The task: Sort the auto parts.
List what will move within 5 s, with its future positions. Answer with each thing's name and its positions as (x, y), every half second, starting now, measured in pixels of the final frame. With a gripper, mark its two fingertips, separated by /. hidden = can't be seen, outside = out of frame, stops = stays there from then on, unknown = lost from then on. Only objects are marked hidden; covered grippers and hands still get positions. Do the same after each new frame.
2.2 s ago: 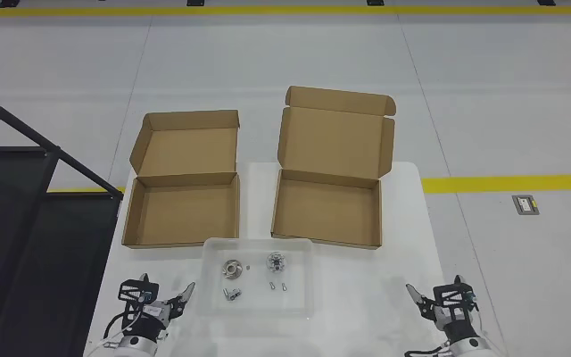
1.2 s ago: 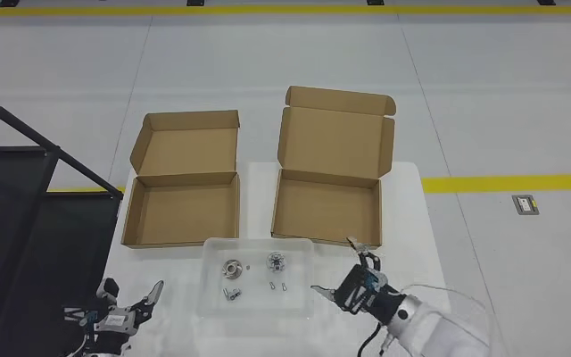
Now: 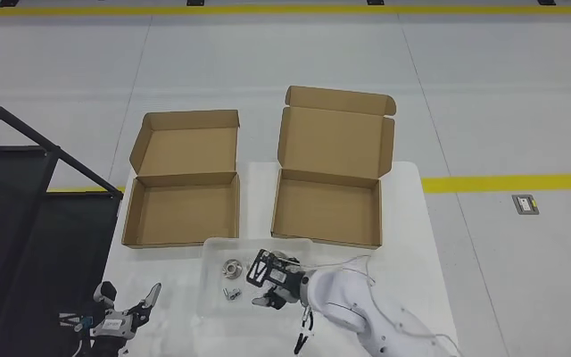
round silver perforated disc: (276, 262) (276, 262) (276, 262) (272, 262) (276, 232) (299, 182) (300, 181) (303, 192) (309, 198) stops
robot's right gripper: (253, 307)/(278, 254) (256, 293)/(287, 251) (259, 285)/(290, 246) (262, 269)/(274, 254) (262, 242)/(274, 220) (294, 177)/(310, 163) (293, 184)/(307, 171) (299, 198)/(312, 187) (302, 204)/(316, 194) (294, 209)/(324, 188) (268, 212)/(294, 179)

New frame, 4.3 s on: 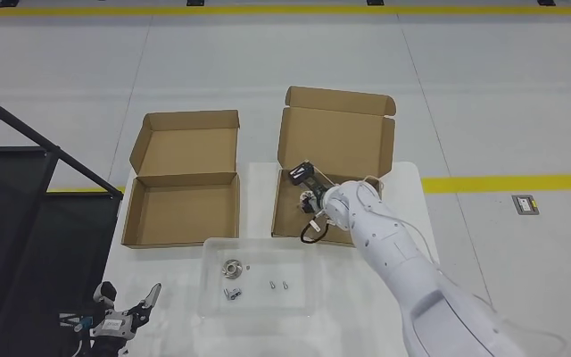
robot's right gripper: (296, 208)/(321, 190) (280, 205)/(310, 178) (259, 250)/(283, 203) (262, 293)/(282, 236) (251, 308)/(276, 252) (266, 298)/(293, 263) (278, 294)/(295, 275) (279, 292)/(294, 278) (285, 285)/(285, 284) (269, 247)/(270, 246) (288, 220)/(288, 220)

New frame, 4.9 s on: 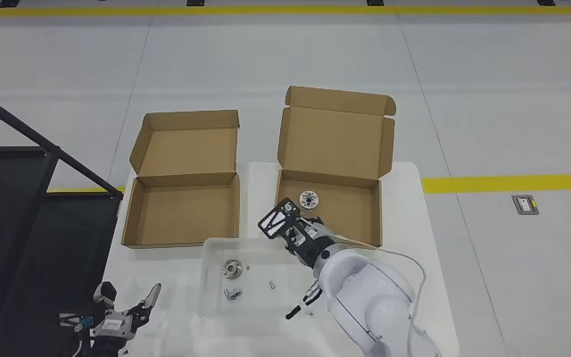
robot's right gripper: (288, 220)/(288, 220) (315, 198)/(316, 198) (335, 203)/(335, 203) (332, 211)/(342, 209) (327, 202)/(341, 198) (308, 237)/(326, 225) (265, 291)/(278, 274) (261, 296)/(273, 282) (265, 291)/(277, 280) (269, 284)/(269, 283) (257, 238)/(257, 238)

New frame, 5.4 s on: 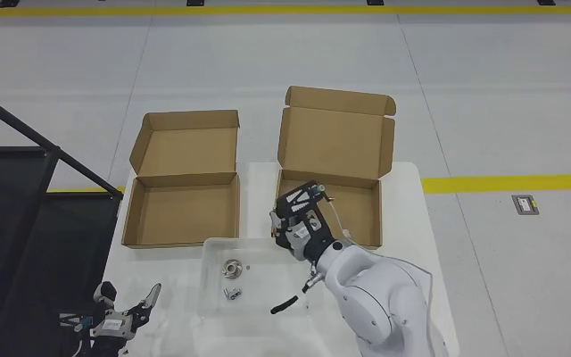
robot's left gripper: (103, 284)/(162, 286) (103, 284)/(162, 286) (103, 284)/(162, 286) (103, 284)/(162, 286) (103, 284)/(162, 286) (103, 284)/(163, 286) (102, 258)/(167, 277) (159, 230)/(197, 280) (164, 228)/(198, 281) (213, 232)/(220, 291) (230, 230)/(224, 291)
robot's right gripper: (273, 213)/(273, 212) (330, 187)/(331, 187) (341, 212)/(341, 212) (331, 210)/(348, 212) (327, 197)/(342, 198) (303, 205)/(339, 199) (294, 243)/(322, 207) (297, 319)/(320, 248) stops

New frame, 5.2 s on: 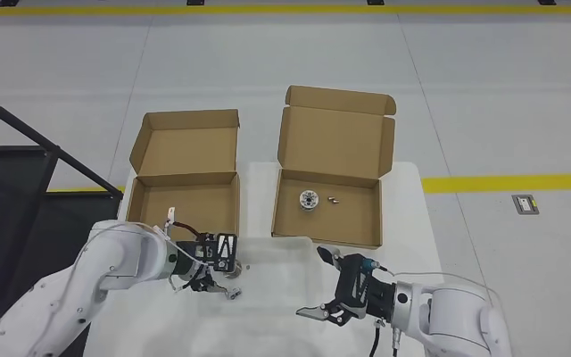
metal flanged hub: (232, 269) (232, 269) (232, 269) (232, 269) (232, 269) (232, 269) (218, 245) (200, 216) (187, 200) (181, 204) (175, 208)
robot's left gripper: (230, 233)/(223, 296) (231, 253)/(219, 311) (229, 250)/(216, 299) (235, 256)/(227, 286) (236, 255)/(230, 278) (234, 263)/(232, 274) (237, 250)/(235, 260) (209, 209)/(211, 220) (179, 191)/(184, 203) (164, 200)/(168, 209) (169, 205)/(172, 213)

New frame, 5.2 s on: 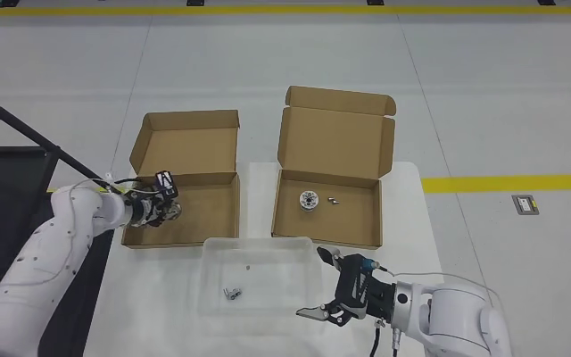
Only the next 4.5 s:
metal flanged hub: (172, 210) (176, 215) (180, 219) stops
robot's left gripper: (171, 205)/(174, 213) (177, 212)/(180, 219) (176, 208)/(184, 226) (193, 195)/(199, 216) (219, 215)/(217, 247) (232, 252)/(216, 316) (228, 253)/(216, 315) (234, 265)/(233, 308) (239, 280)/(239, 311) (237, 277)/(240, 311)

